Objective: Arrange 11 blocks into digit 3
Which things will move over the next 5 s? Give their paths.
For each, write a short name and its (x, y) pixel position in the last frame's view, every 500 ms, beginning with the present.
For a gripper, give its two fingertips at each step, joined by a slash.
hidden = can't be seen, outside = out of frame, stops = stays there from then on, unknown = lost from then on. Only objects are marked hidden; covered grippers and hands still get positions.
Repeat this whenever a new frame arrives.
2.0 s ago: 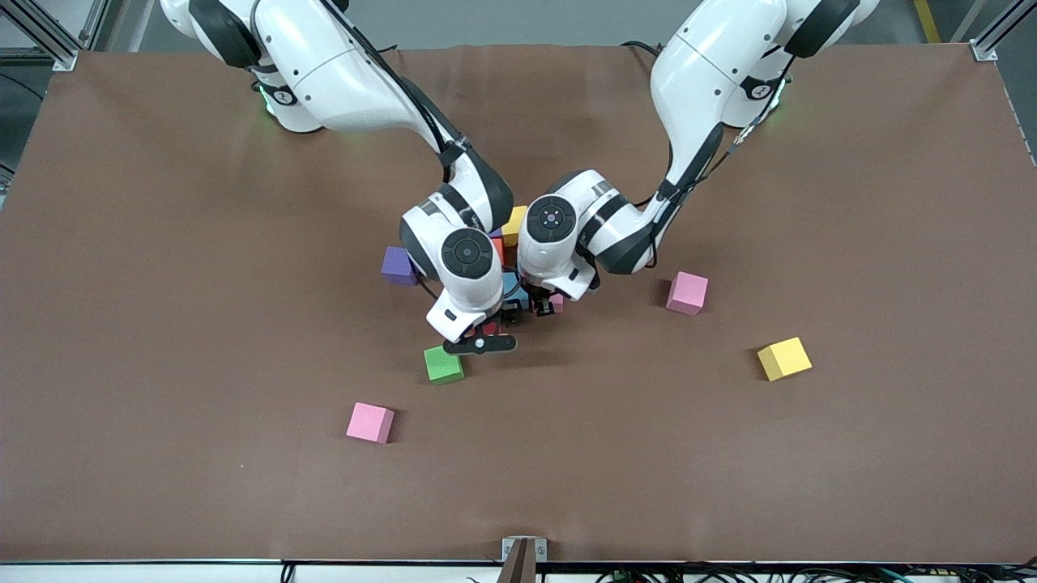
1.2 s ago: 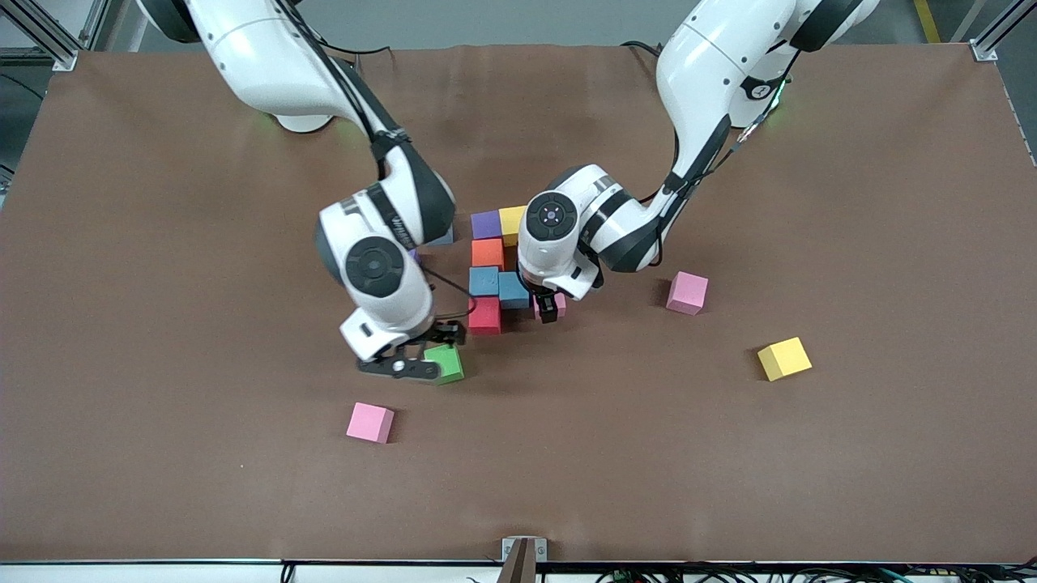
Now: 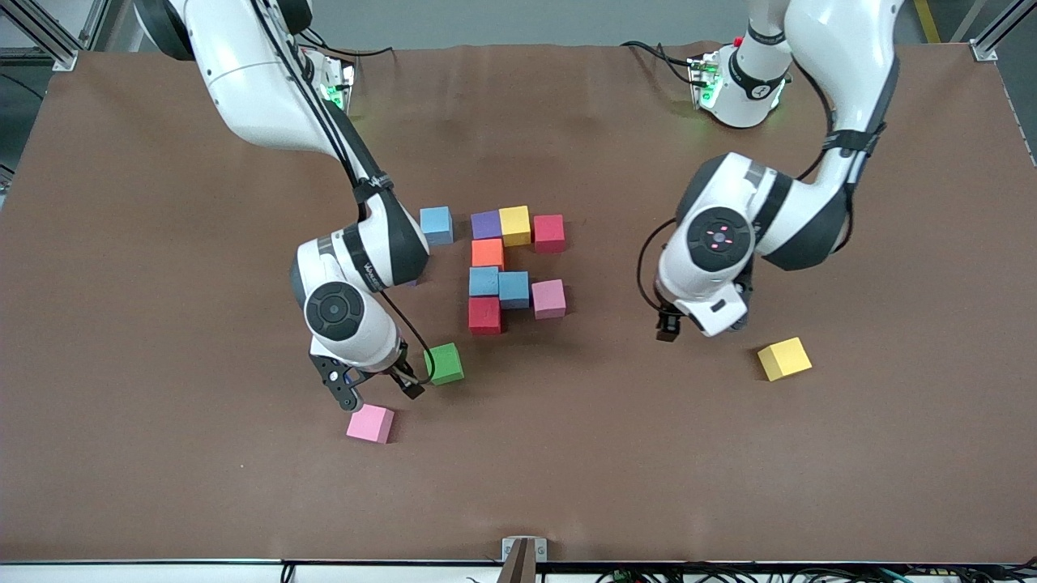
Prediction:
green block: (444, 364) (444, 364) (444, 364) (444, 364) (444, 364) (444, 364) (453, 363) (460, 363) (474, 361) (482, 352) (483, 348)
robot's left gripper: (663, 326)/(669, 279) (750, 350)/(761, 302) (800, 361)/(817, 317) (808, 370)/(829, 328) (814, 372)/(839, 333) (805, 375)/(830, 338) (797, 369)/(827, 337) (798, 376)/(829, 347) (786, 375)/(821, 352) (779, 373)/(816, 352) (774, 372)/(811, 353)
robot's right gripper: (388, 348)/(413, 385) (421, 351)/(439, 391) (431, 345)/(450, 384) (432, 344)/(449, 384) (430, 343)/(444, 384) (434, 350)/(443, 378) (438, 352)/(452, 371) (441, 358)/(464, 365) (460, 362)/(485, 363) (466, 356)/(491, 355) (464, 352)/(489, 350)

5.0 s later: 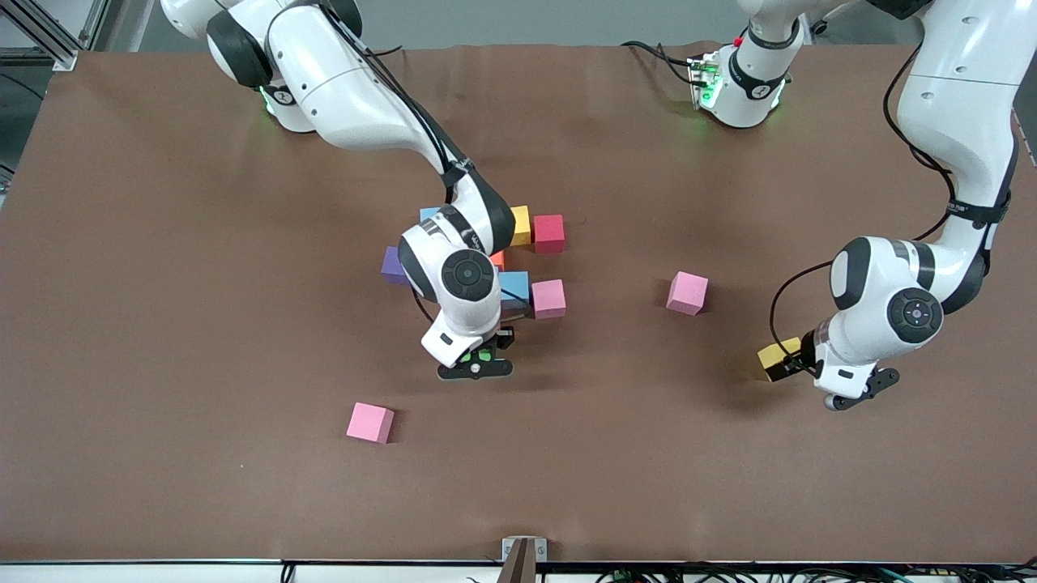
yellow block: (784, 358) (781, 359) (778, 364) (757, 381) (731, 388) (713, 386) (698, 385) (668, 384) (633, 376) (599, 369) (574, 367)
robot's left gripper: (775, 373)/(811, 353) (768, 373)/(802, 355) (771, 377)/(793, 363) (757, 396)/(769, 374) (736, 405)/(736, 377) (725, 404)/(720, 375) (710, 402)/(704, 374) (679, 400)/(672, 372) (642, 393)/(638, 365) (607, 386)/(603, 358) (581, 383)/(577, 356)
robot's right gripper: (464, 352)/(489, 351) (468, 348)/(493, 346) (471, 348)/(496, 346) (471, 347)/(495, 344) (470, 346)/(494, 344) (470, 346)/(494, 344) (473, 345)/(497, 342) (473, 345)/(498, 342) (464, 346)/(508, 342) (459, 354)/(504, 350) (405, 355)/(454, 358)

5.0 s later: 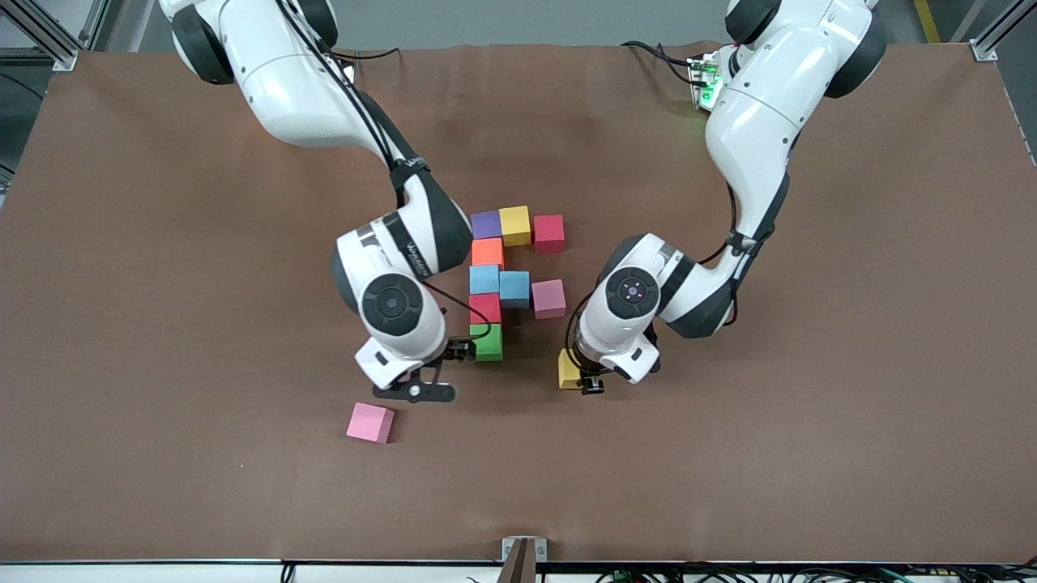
yellow block: (575, 368) (545, 360) (529, 350) (524, 348) stops
robot's left gripper: (582, 383)/(578, 356) (551, 377)/(548, 351) (534, 364)/(531, 339) (529, 361)/(526, 336) (526, 361)/(523, 336) (524, 361)/(521, 335) (522, 369)/(517, 328) (531, 362)/(528, 321) (571, 359)/(572, 313) (684, 346)/(689, 298) (704, 321)/(712, 280)
robot's right gripper: (408, 355)/(456, 357) (332, 350)/(381, 362) (316, 337)/(367, 349) (305, 301)/(353, 315) (290, 283)/(341, 293) (257, 271)/(310, 279) (185, 260)/(245, 263) (141, 224)/(205, 222) (119, 205)/(186, 201) (87, 190)/(155, 188) (87, 184)/(153, 181)

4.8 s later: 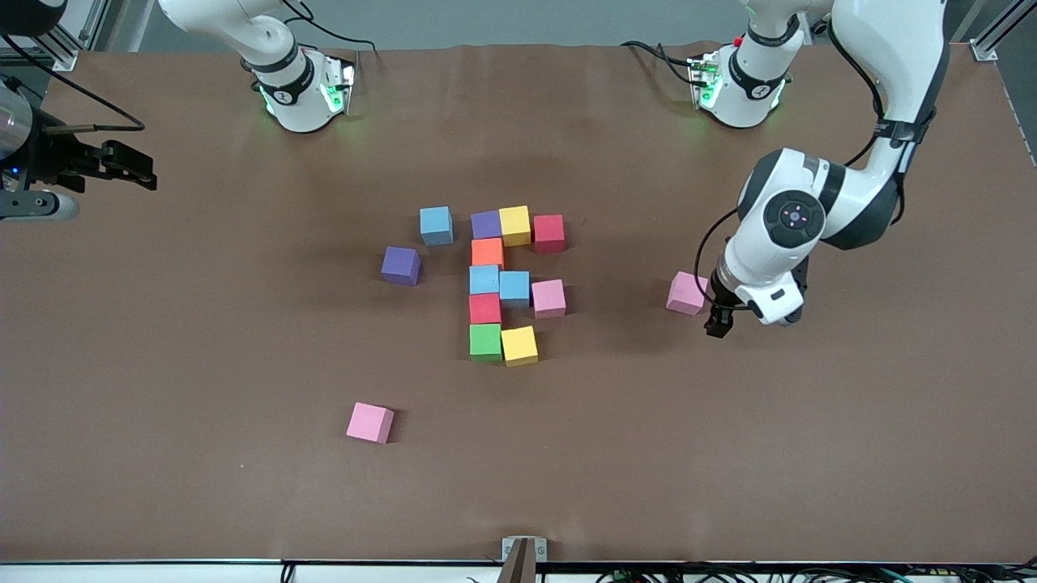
pink block: (687, 293) (687, 293) (687, 293) (687, 294) (682, 301) (669, 329) (625, 353) (591, 363) (568, 359) (560, 354) (552, 351)
robot's left gripper: (710, 327)/(718, 284) (695, 306)/(704, 268) (694, 306)/(703, 267) (688, 307)/(698, 269) (683, 311)/(691, 281) (671, 337)/(674, 314) (629, 366)/(630, 341) (592, 374)/(592, 350) (570, 370)/(568, 346) (561, 364)/(559, 340) (552, 362)/(550, 338)
robot's right gripper: (87, 186)/(153, 184) (96, 185)/(162, 180) (100, 201)/(168, 195) (92, 211)/(163, 206) (68, 200)/(142, 197) (58, 197)/(131, 196) (40, 196)/(113, 197) (28, 195)/(98, 197) stops

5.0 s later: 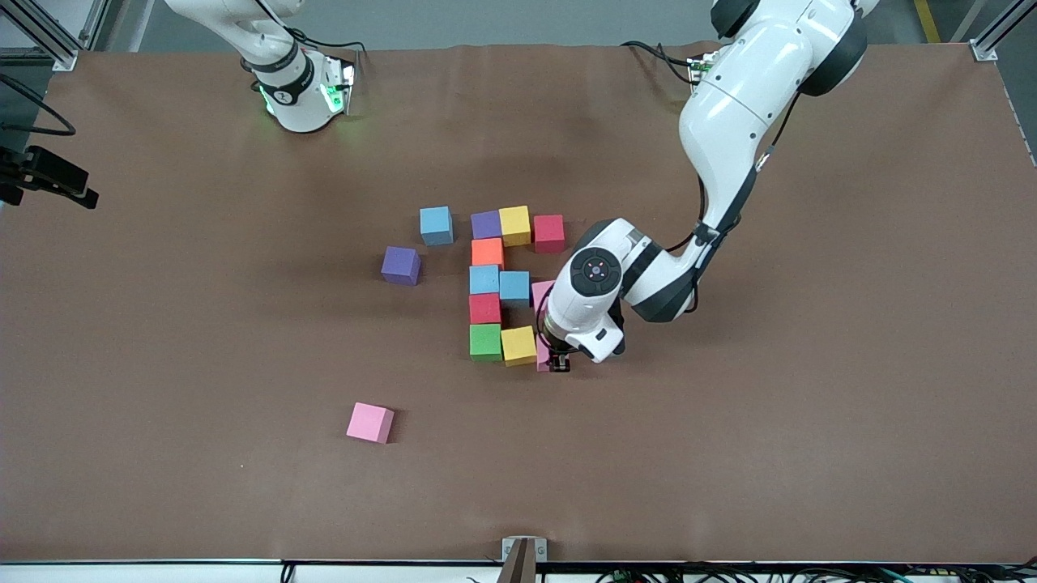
robot's left gripper: (552, 362)/(551, 338) (550, 362)/(549, 338) (549, 372)/(547, 331) (553, 374)/(549, 331) (608, 378)/(609, 331) (716, 365)/(743, 325) (815, 350)/(859, 324) (888, 319)/(946, 307) (938, 273)/(1004, 265) (964, 241)/outside (969, 238)/outside
robot's right gripper: (24, 199)/(94, 203) (23, 199)/(93, 202) (32, 195)/(98, 203) (30, 200)/(100, 198) (34, 196)/(103, 193) (31, 195)/(101, 192) (32, 190)/(102, 186) (36, 180)/(105, 176) (41, 177)/(110, 172) stops

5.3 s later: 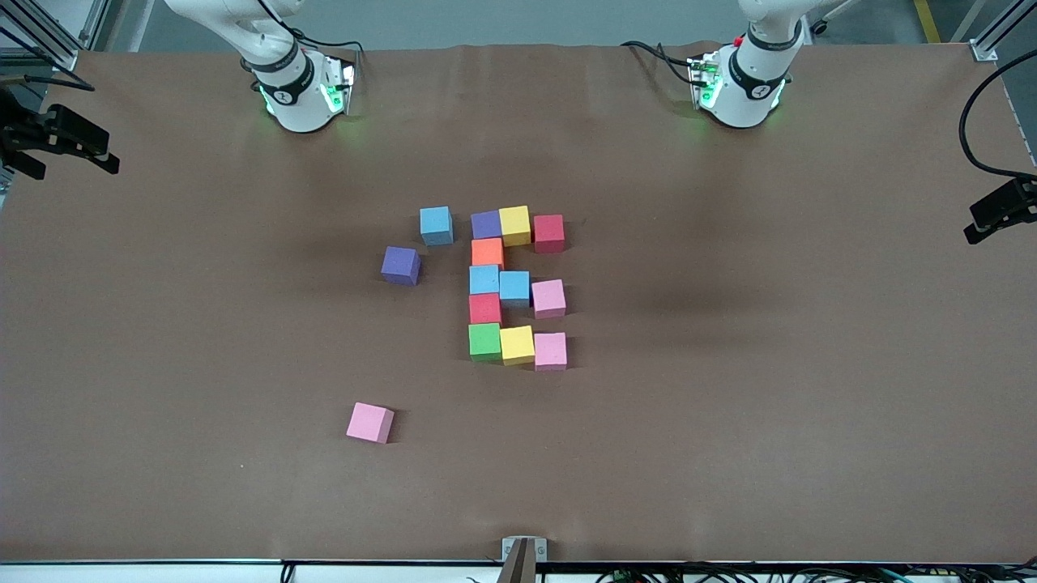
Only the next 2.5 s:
robot's left gripper: (970, 239)/outside (953, 238)/(1027, 235) (947, 236)/(1022, 233) (951, 236)/(1027, 232) (955, 221)/(1032, 217) (964, 218)/outside

